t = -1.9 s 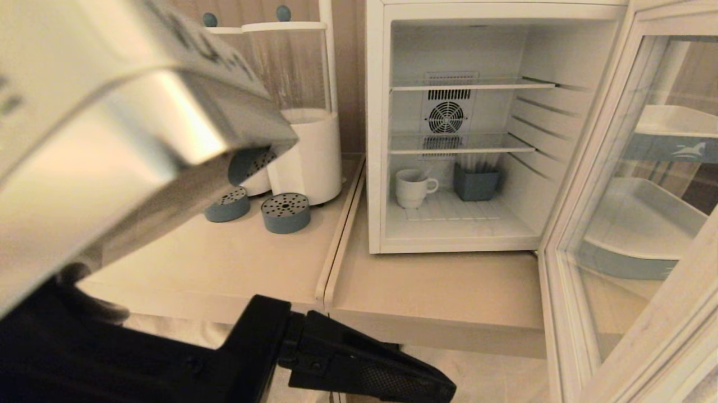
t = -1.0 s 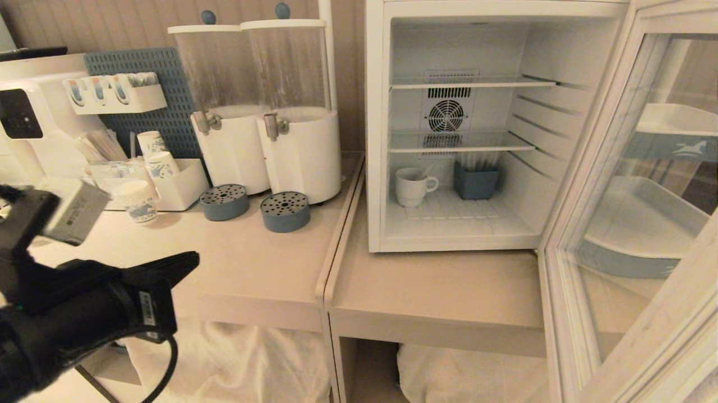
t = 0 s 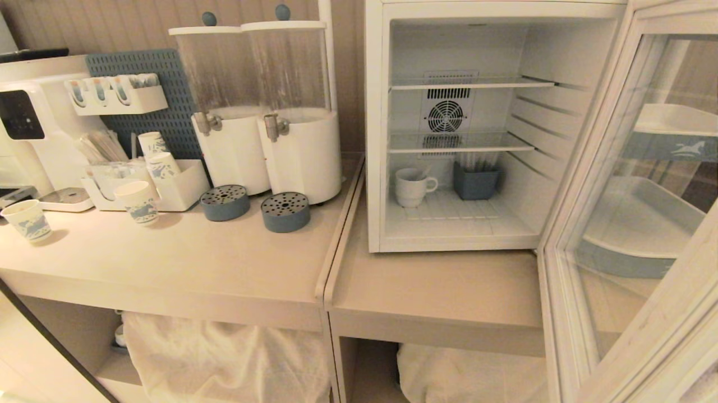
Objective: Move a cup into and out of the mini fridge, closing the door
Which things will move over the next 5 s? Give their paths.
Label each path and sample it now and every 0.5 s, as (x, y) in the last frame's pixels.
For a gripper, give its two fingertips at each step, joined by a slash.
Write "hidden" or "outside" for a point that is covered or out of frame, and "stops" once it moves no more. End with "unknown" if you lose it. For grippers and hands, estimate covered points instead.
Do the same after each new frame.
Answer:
white ceramic cup: (413, 188) (413, 188) (413, 188) (408, 176) (413, 170) (420, 165) (449, 165) (485, 164) (522, 162) (533, 163) (551, 169)

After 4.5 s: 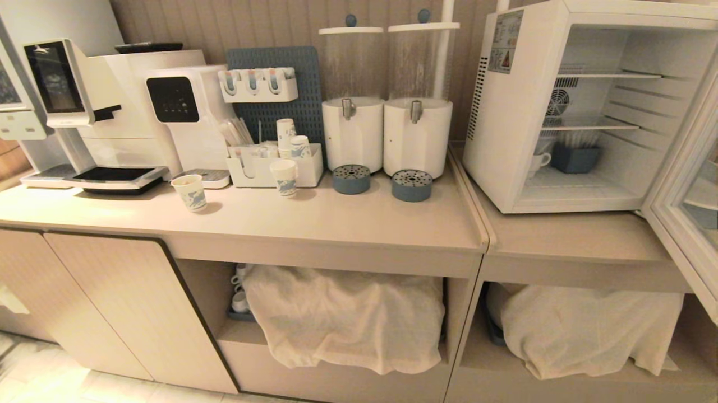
white ceramic cup: (532, 162) (550, 169) (572, 182) (588, 192) (591, 199) stops
robot's right gripper: outside outside outside outside outside outside outside outside (695, 252)/(697, 252) (632, 263)/(634, 263) (638, 254)/(640, 254)

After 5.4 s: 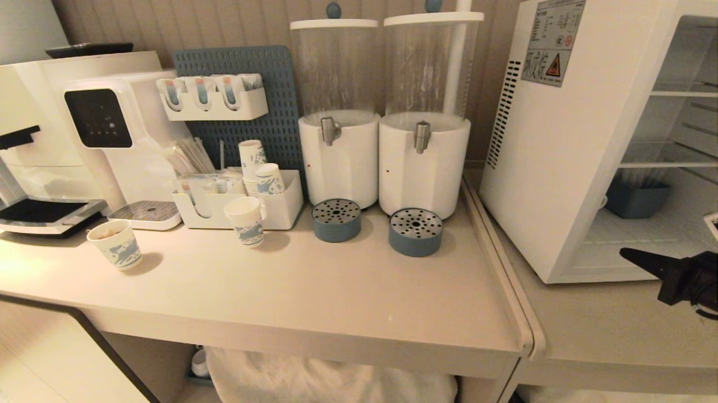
robot's right gripper: (620, 257)/(621, 256) (604, 237)/(606, 237) (581, 241)/(603, 235) (575, 225)/(606, 218) (567, 219)/(599, 211) (557, 218)/(589, 210) (553, 217)/(584, 209) (552, 214)/(582, 207) (557, 216)/(578, 211) (560, 218)/(581, 214) (565, 227)/(586, 222)

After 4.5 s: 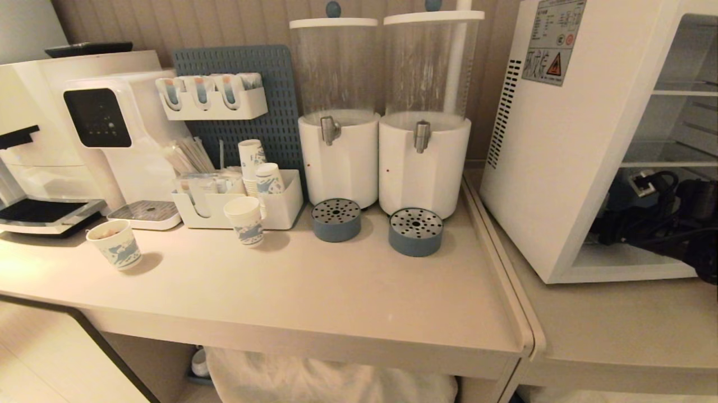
white ceramic cup: hidden hidden (620, 227) (630, 234) (643, 252) (668, 250) (686, 259) (699, 271) (712, 284) hidden hidden
robot's right gripper: (560, 219)/(581, 214) (565, 228)/(587, 223) (579, 238)/(601, 233) (604, 246)/(626, 241) (611, 270)/(636, 263) (631, 265)/(660, 261) (665, 268)/(698, 269) (692, 273)/outside (686, 294)/outside outside outside

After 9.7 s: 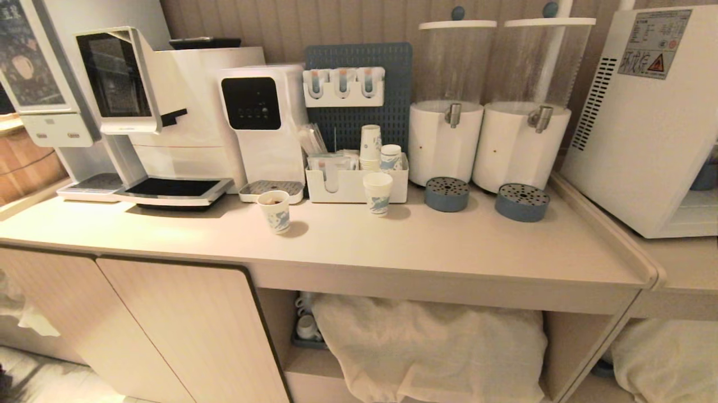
white ceramic cup: hidden hidden hidden hidden (664, 179) (589, 202) (534, 217) (522, 221) stops
robot's right gripper: outside outside outside outside (636, 197)/(652, 193) (562, 213)/(587, 207) (515, 233)/(536, 227) (506, 240)/(525, 235) (509, 245)/(528, 240) stops

